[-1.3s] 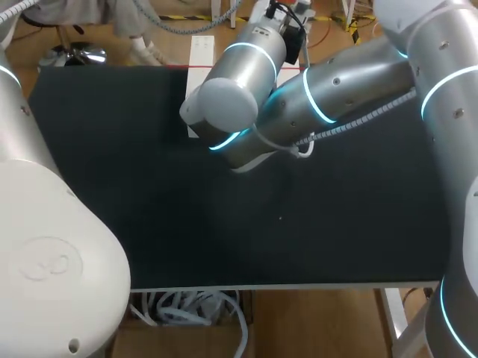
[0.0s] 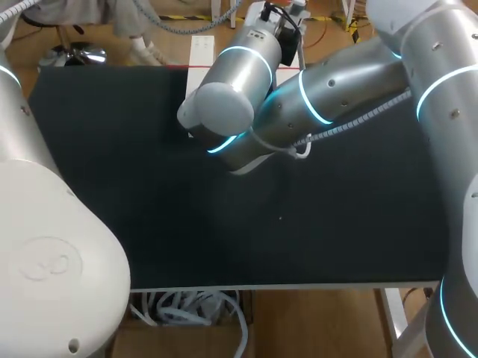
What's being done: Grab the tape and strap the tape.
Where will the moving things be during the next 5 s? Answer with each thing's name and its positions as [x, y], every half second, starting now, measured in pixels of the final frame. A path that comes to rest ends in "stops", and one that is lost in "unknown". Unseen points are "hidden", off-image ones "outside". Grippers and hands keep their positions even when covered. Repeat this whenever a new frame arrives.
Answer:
robot's right gripper: [303, 3] [301, 4] [299, 6] [303, 6] [301, 6] [305, 4] [300, 5] [299, 7] [297, 9] [293, 8] [291, 7]

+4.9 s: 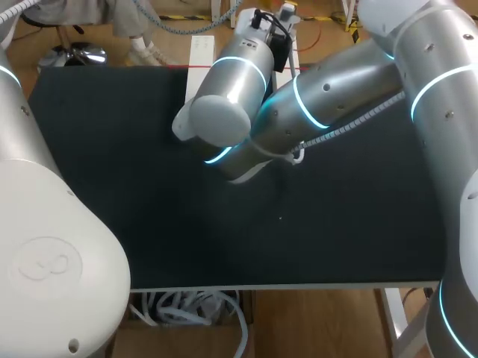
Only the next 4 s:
thin red strap: [313, 30] [312, 30] [311, 29] [310, 28] [310, 27] [313, 25] [315, 22] [314, 14] [284, 3]
robot's left gripper: outside outside outside outside outside outside outside outside [234, 4]
robot's right gripper: [291, 7] [288, 7] [287, 6] [285, 4] [285, 4] [284, 3] [284, 12] [288, 24] [291, 23]

